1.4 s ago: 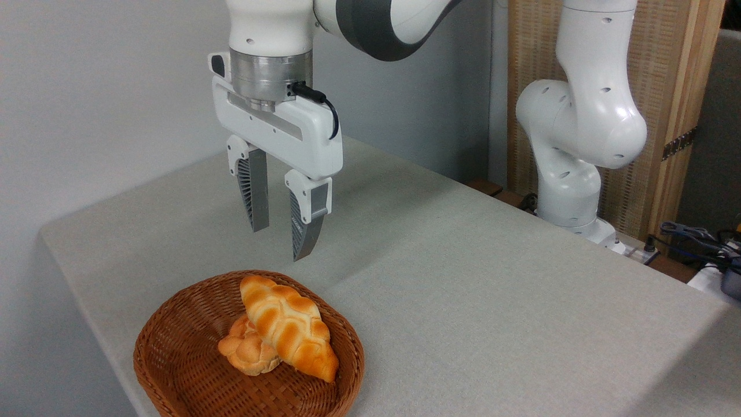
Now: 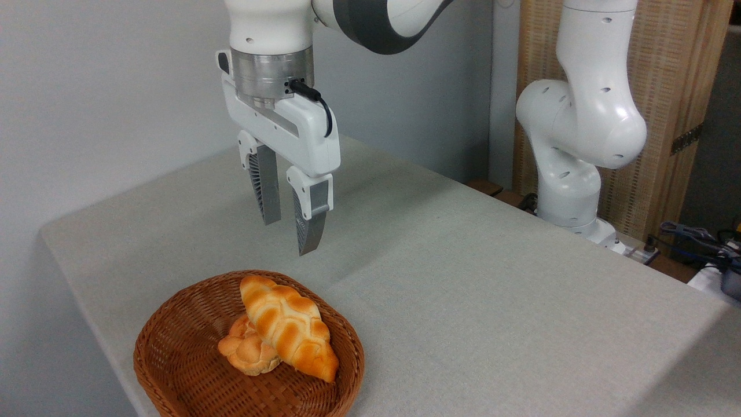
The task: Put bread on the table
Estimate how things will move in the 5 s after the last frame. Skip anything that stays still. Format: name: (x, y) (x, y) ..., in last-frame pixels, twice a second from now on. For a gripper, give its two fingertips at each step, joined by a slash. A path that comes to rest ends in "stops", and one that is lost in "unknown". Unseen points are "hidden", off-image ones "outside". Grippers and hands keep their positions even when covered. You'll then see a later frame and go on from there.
long braided bread loaf: (288, 327) (288, 327) (288, 327) (288, 327) (289, 328) (289, 331) (280, 320) (301, 274) (308, 238) (310, 234) (304, 251)
robot gripper: (271, 222)/(306, 254) (265, 244)/(292, 279) (259, 266)/(279, 303) (281, 279)/(268, 321) (291, 291)/(268, 335) (289, 300)/(273, 330) (280, 288)/(265, 313) (289, 250)/(290, 272) (291, 222)/(306, 241) (291, 218)/(317, 239) (289, 217)/(320, 243)

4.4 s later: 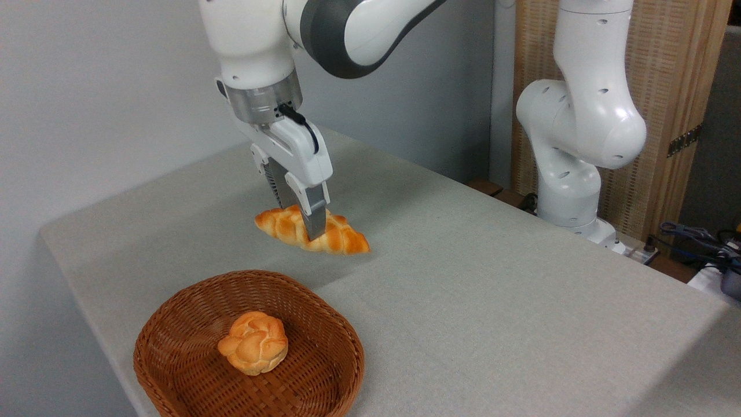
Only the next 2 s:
long braided bread loaf: (311, 231) (305, 247) (307, 262) (316, 270) (316, 270)
robot gripper: (292, 218)/(316, 239) (290, 217)/(319, 242) (285, 217)/(317, 245) (275, 219)/(308, 248) (267, 222)/(301, 251)

